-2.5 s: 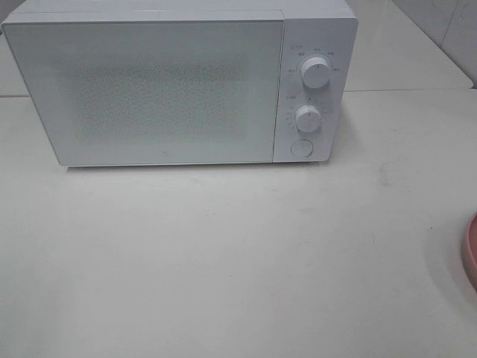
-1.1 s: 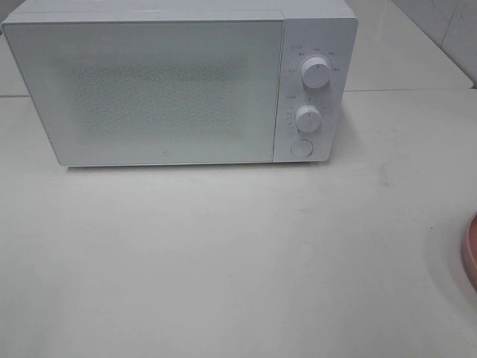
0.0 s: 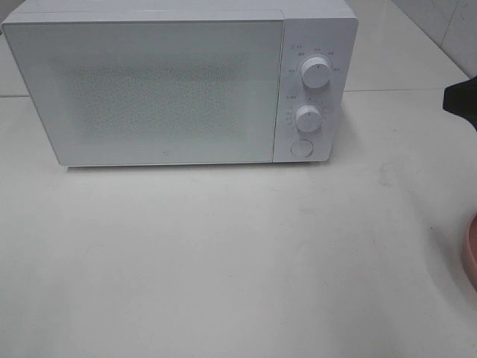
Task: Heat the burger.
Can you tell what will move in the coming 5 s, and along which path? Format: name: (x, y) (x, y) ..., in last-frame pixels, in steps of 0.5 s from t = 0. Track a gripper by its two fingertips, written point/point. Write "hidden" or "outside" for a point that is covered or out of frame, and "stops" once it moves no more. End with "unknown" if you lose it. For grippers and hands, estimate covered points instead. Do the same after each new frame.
black robot gripper: outside outside outside (350, 119)/(356, 119) (328, 152)/(334, 152) (326, 152)/(332, 153) (338, 144)/(343, 148) (350, 153)/(351, 160) (346, 172)/(347, 178) (309, 173)/(310, 180) (301, 156)/(302, 162)

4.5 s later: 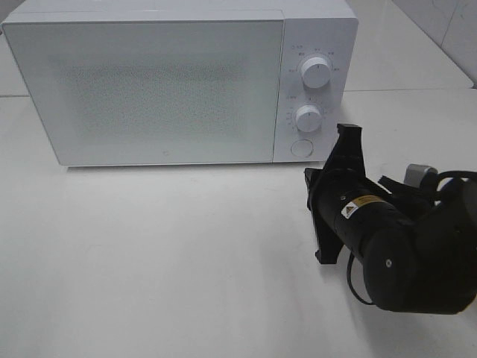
white microwave door: (153, 92) (153, 92) (153, 92) (153, 92) (153, 92) (152, 98) (119, 144) (94, 164) stops
black robot gripper: (309, 173)/(310, 180) (301, 156)/(302, 162) (300, 149)/(301, 155) (301, 147)/(302, 153) (300, 146)/(301, 152) (300, 145)/(300, 151) (300, 145)/(301, 151) (300, 145)/(301, 151) (297, 144)/(298, 150) (294, 147)/(295, 153) (279, 162)/(282, 167)

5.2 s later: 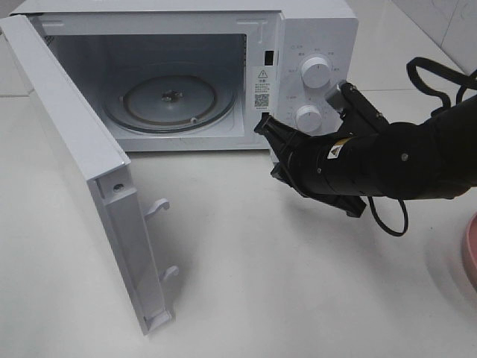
black robot gripper: (274, 169)/(277, 173) (282, 201)/(286, 204) (319, 243)/(324, 245) (359, 263)/(365, 264) (399, 282)/(405, 284) (439, 271)/(452, 272) (457, 258)/(476, 254) (455, 263)/(476, 259) (463, 267)/(476, 265) (471, 270)/(476, 270) (476, 271)/(476, 273)

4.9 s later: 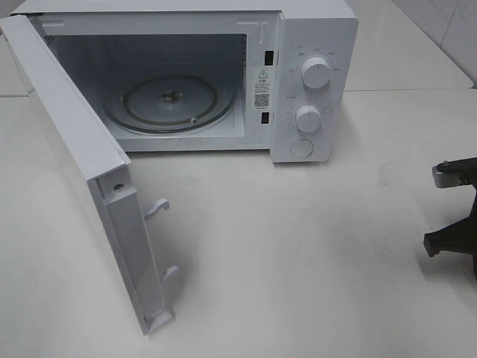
pink plate: hidden hidden hidden hidden hidden hidden (440, 207) (396, 212) (353, 216) (324, 218) (310, 210)
burger: hidden hidden hidden hidden hidden hidden (438, 169) (384, 177) (330, 186) (292, 191) (275, 185)
black robot gripper: (476, 273)/(476, 274) (476, 266)/(476, 268) (476, 260)/(476, 263) (476, 252)/(476, 256) (473, 238)/(474, 244) (466, 225)/(469, 233) (458, 213)/(464, 222) (420, 205)/(427, 215) (383, 198)/(390, 208) (354, 192)/(363, 202) (339, 179)/(348, 189)

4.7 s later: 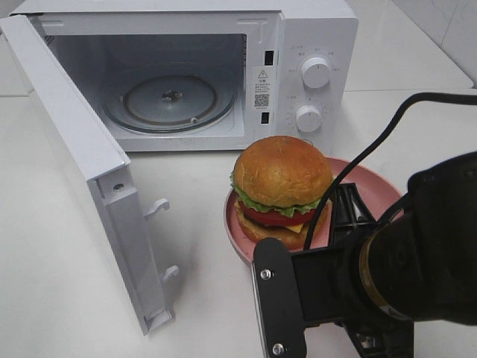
pink plate: (316, 219) (306, 205) (313, 207) (288, 189) (263, 171) (237, 155) (214, 143) (192, 132) (178, 124) (170, 115) (170, 104)
burger: (282, 192) (271, 180) (275, 183) (255, 164) (236, 145) (212, 130) (191, 120) (170, 112) (154, 104) (144, 96) (143, 86)
black robot gripper: (346, 190)/(355, 200) (335, 172)/(343, 181) (344, 162)/(352, 170) (326, 143)/(335, 151) (309, 125)/(317, 133) (277, 107)/(285, 115) (250, 95)/(258, 102) (225, 85)/(234, 92) (207, 79)/(215, 86) (194, 74)/(202, 81) (188, 68)/(196, 75)

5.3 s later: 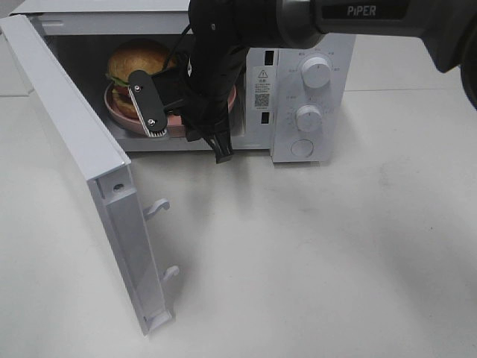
pink plate: (170, 100) (171, 95) (181, 96) stops
burger: (142, 81) (145, 76) (156, 77) stops
black robot gripper: (186, 64)/(194, 72) (184, 61)/(192, 69) (194, 62)/(202, 70) (191, 61)/(203, 82) (194, 59)/(206, 102) (200, 56)/(209, 122) (206, 54)/(213, 143) (231, 43)/(230, 146) (265, 36)/(253, 152) (321, 51)/(290, 166) (376, 84)/(332, 186)

